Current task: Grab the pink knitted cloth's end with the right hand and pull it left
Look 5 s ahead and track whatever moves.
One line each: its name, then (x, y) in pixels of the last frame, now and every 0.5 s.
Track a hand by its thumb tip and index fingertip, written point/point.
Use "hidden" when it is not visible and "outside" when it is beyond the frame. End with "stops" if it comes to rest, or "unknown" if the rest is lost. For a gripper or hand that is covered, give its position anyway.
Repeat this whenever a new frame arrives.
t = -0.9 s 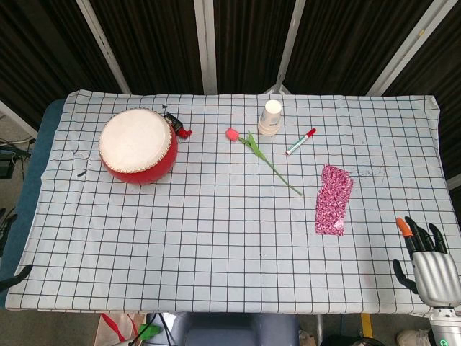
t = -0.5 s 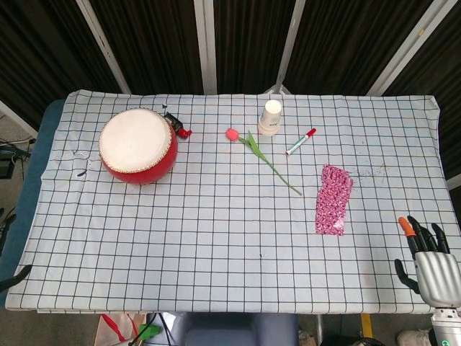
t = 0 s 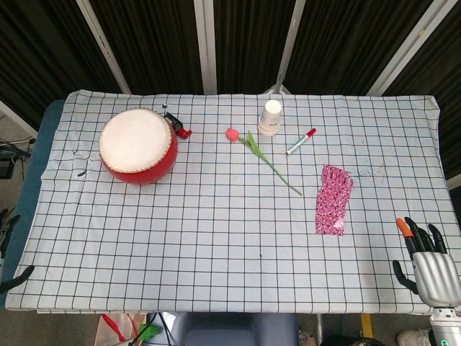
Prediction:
pink patterned card: (330, 225) (330, 225) (330, 225) (330, 225) (330, 225) (330, 225) (330, 225) (334, 240) (337, 247) stops
right robot hand: (395, 262)/(398, 220) (382, 261)/(380, 220) (370, 254)/(364, 219) (359, 248)/(349, 223) (350, 248)/(338, 225) (343, 248)/(331, 227) (342, 249)/(330, 227) (346, 261)/(334, 244) (346, 256)/(332, 235) (345, 239)/(335, 221) (341, 235)/(332, 218)

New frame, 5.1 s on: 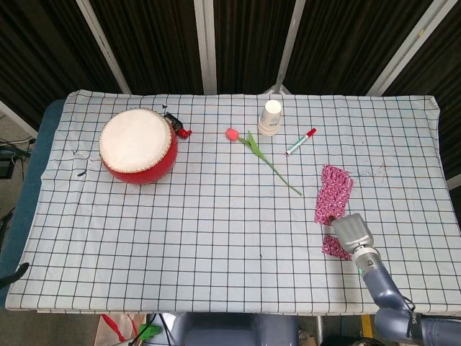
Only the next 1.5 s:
pink patterned card: (329, 215) (311, 218) (297, 220) (292, 221)
right robot hand: (340, 235)/(331, 218) (318, 237)/(308, 221) (309, 237)/(298, 220) (322, 241)/(310, 217)

